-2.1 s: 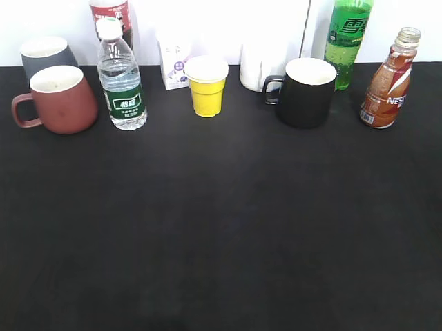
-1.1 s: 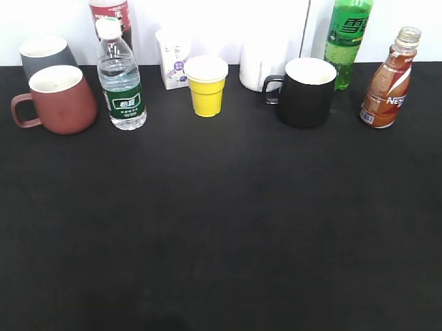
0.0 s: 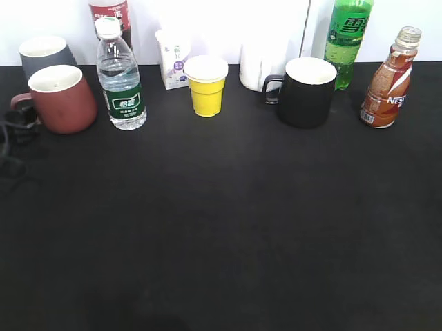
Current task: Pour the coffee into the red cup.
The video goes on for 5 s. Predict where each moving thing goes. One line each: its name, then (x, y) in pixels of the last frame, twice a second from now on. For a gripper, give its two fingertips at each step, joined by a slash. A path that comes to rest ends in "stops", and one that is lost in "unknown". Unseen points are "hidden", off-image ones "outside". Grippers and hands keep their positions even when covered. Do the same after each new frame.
red mug: (59, 100) (60, 106) (58, 119) (103, 151) (131, 165) (132, 160) (133, 161) (138, 171) (156, 184) (154, 174) (152, 173)
brown Nescafe coffee bottle: (389, 81) (389, 81) (389, 81) (389, 81) (390, 81) (391, 81) (391, 79) (362, 55) (244, 53) (213, 71) (210, 85)
robot's left gripper: outside/(31, 114) (22, 103)/(34, 102) (24, 98)/(29, 98) (84, 147)/(87, 149) (108, 133)/(112, 135) (109, 133)/(112, 135) (109, 134)/(112, 136) (116, 139)/(119, 141) (142, 150)/(145, 153) (127, 137)/(130, 139) (129, 139)/(132, 141)
robot's right gripper: outside outside outside outside outside (372, 100)/(410, 101) (361, 98)/(390, 98) (362, 74)/(395, 68) (205, 85)/(235, 65) (215, 89)/(232, 52) (221, 88)/(227, 50)

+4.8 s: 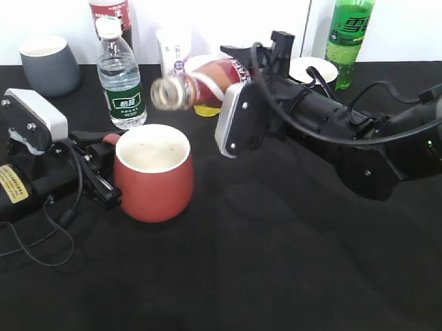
red mug: (152, 172) (152, 173) (152, 174) (152, 174) (152, 174) (152, 175) (152, 175) (152, 175) (143, 162) (82, 131) (53, 107)
brown Nescafe coffee bottle: (211, 83) (209, 88) (209, 89) (209, 88) (209, 88) (208, 87) (207, 85) (217, 68) (228, 51) (233, 45) (237, 43)
robot's left gripper: (129, 139)/(132, 141) (129, 139)/(132, 141) (129, 139)/(132, 142) (129, 139)/(132, 142) (129, 140)/(132, 142) (129, 140)/(132, 143) (129, 140)/(132, 143) (129, 140)/(132, 143) (126, 138)/(129, 140) (37, 114)/(41, 115) (22, 107)/(25, 107)
robot's right gripper: (219, 89)/(228, 51) (222, 82)/(225, 44) (222, 81)/(225, 43) (222, 80)/(224, 43) (222, 80)/(224, 43) (222, 80)/(224, 42) (221, 80)/(225, 42) (216, 83)/(226, 44) (206, 75)/(236, 53) stops

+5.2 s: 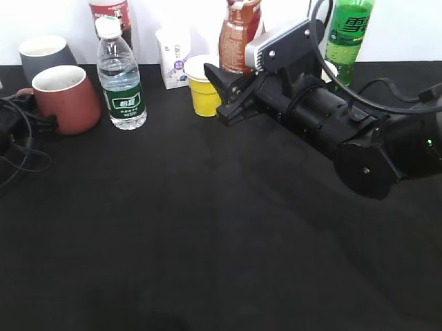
brown Nescafe coffee bottle: (240, 41) (243, 40) (300, 33) (406, 41) (388, 79) (384, 80) stops
robot's left gripper: (30, 97)/(33, 97) (20, 103)/(39, 104) outside/(6, 110) outside/(7, 109) outside/(12, 110) outside/(14, 110) outside outside outside stops
robot's right gripper: (211, 69)/(242, 50) (213, 68)/(244, 50) (284, 43)/(318, 33) (376, 61)/(409, 59) (355, 98)/(384, 96) (365, 125)/(403, 124) (390, 112)/(431, 107) (427, 148)/outside outside stops

